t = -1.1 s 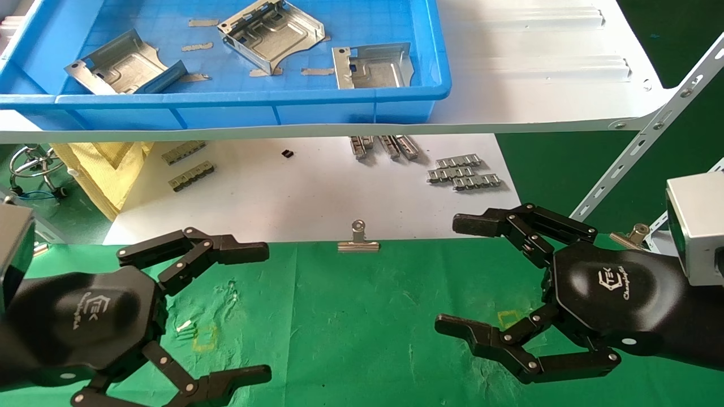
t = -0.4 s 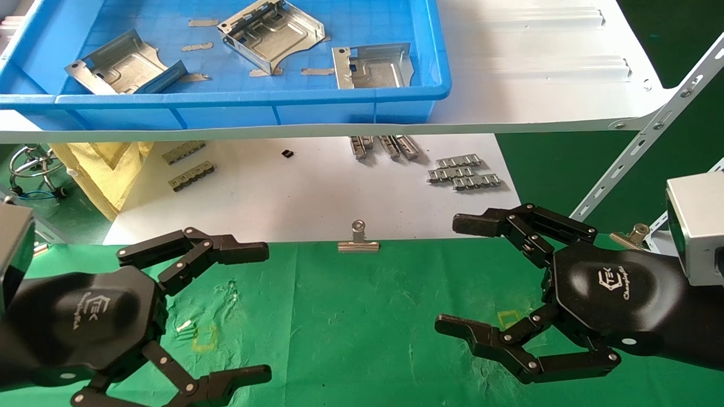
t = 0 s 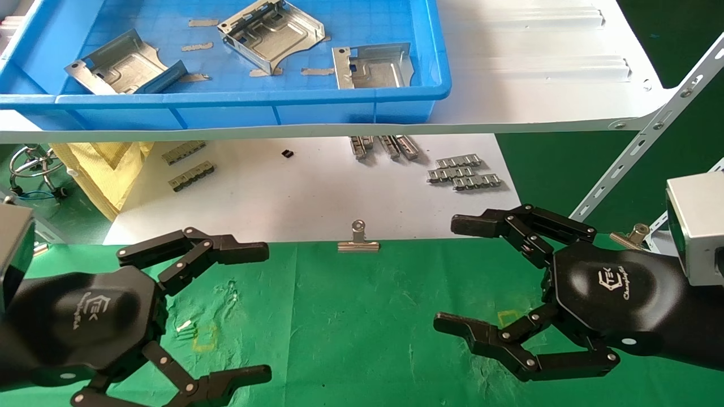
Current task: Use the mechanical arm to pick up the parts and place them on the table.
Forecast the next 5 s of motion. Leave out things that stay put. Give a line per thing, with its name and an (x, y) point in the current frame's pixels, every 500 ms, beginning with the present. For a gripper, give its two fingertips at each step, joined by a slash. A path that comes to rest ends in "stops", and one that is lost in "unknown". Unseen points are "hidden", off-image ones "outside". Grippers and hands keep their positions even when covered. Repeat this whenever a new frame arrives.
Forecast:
stamped silver metal bracket: (271, 34) (271, 34) (271, 34) (271, 34) (271, 34) (272, 34) (272, 34) (273, 35) (275, 46) (280, 72) (271, 133)
robot's left gripper: (267, 358)/(265, 257) (267, 358)/(265, 257) (267, 358)/(265, 257) (270, 294)/(261, 202) (302, 41)/outside outside (283, 10)/outside (277, 8)/outside outside outside (280, 79)/(278, 66)
robot's right gripper: (442, 317)/(452, 219) (435, 304)/(444, 226) (428, 280)/(433, 244) (427, 265)/(428, 256) (427, 263)/(428, 258) (427, 263)/(428, 258) (427, 269)/(429, 253) (430, 288)/(436, 237) (438, 310)/(448, 223) (443, 318)/(453, 219) (443, 319)/(453, 219)

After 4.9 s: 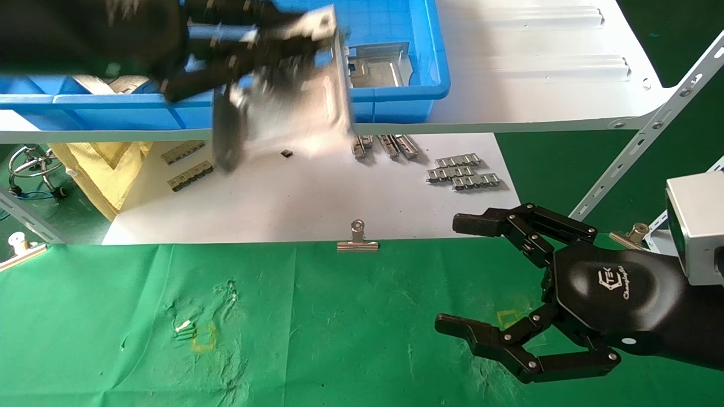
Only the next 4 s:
stamped silver metal bracket: (284, 93) (218, 292) (201, 331) (208, 337) (213, 337) stops
robot's left gripper: (289, 27)/(286, 14) (243, 233)/(243, 224) (225, 292)/(226, 284) (226, 303)/(227, 294) (234, 267)/(232, 243) (237, 253)/(225, 211) (244, 265)/(231, 209) (254, 278)/(243, 214) (261, 300)/(253, 225)

